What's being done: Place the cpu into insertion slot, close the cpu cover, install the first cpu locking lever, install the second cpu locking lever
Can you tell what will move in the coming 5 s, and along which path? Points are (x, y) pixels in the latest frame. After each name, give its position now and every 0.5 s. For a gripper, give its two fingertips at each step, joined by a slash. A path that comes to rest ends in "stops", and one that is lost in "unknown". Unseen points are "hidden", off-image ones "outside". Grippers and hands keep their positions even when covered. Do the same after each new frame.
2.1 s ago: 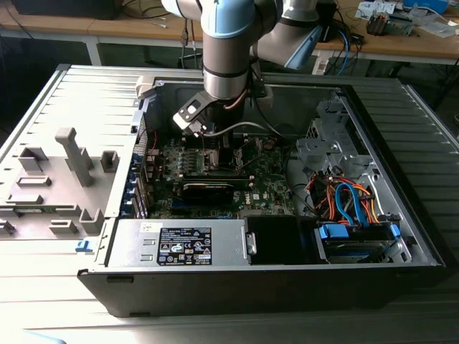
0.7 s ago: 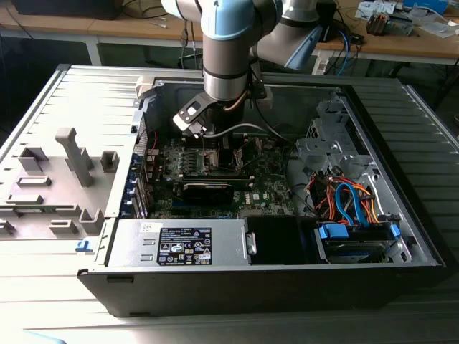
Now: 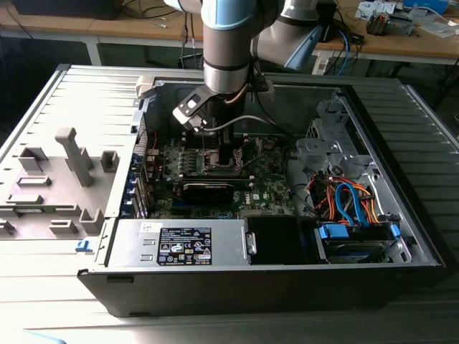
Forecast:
gripper: (224, 164)/(222, 148) (223, 159)/(223, 152) (223, 152)/(223, 151) (224, 150)/(224, 150) (226, 150)/(226, 150) (226, 149)/(226, 149) (226, 149)/(226, 149) (226, 149)/(226, 148) (226, 148)/(226, 148) (229, 150)/(229, 150) (231, 152)/(231, 152)

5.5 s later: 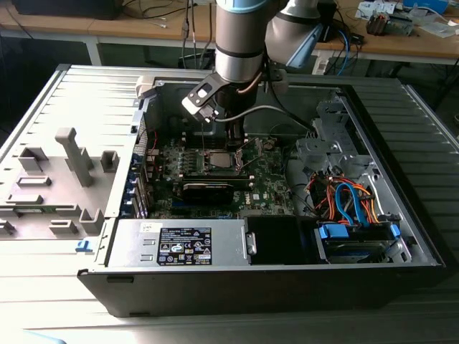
gripper: (231, 150)/(231, 149) (232, 147)/(232, 147) (233, 145)/(233, 145) (235, 144)/(235, 144) (235, 143)/(235, 143) (235, 143)/(235, 143) (235, 143)/(235, 143) (235, 143)/(235, 143) (238, 143)/(238, 143) (247, 144)/(247, 143) (253, 143)/(253, 143)

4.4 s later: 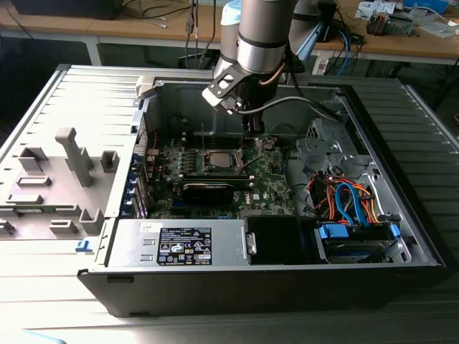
metal CPU socket cover: (250, 152) (250, 152) (250, 152) (250, 152) (250, 152) (250, 152) (250, 152) (249, 152) (249, 151) (243, 153) (236, 155)
gripper: (244, 143)/(244, 143) (252, 143)/(252, 143) (257, 142)/(257, 142) (262, 142)/(262, 142) (267, 142)/(267, 142) (269, 144)/(269, 143) (270, 144)/(270, 144) (269, 146)/(269, 146) (266, 146)/(266, 146) (262, 146)/(262, 146) (257, 146)/(257, 146)

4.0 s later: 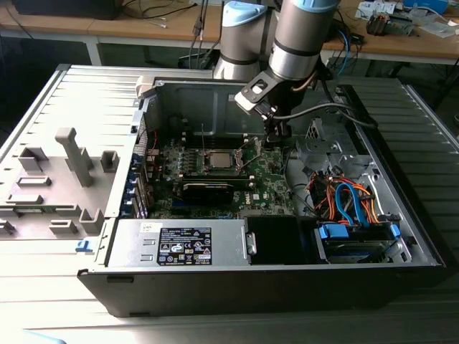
metal CPU socket cover: (249, 151) (243, 153) (236, 155) (230, 157) (224, 159) stops
gripper: (266, 146)/(266, 146) (262, 146)/(262, 146) (257, 146)/(257, 146) (250, 146)/(250, 146) (243, 146)/(243, 146) (238, 147)/(238, 147) (231, 149)/(231, 149) (224, 152)/(224, 152) (221, 153)/(221, 153) (218, 155)/(218, 155) (217, 157)/(217, 157)

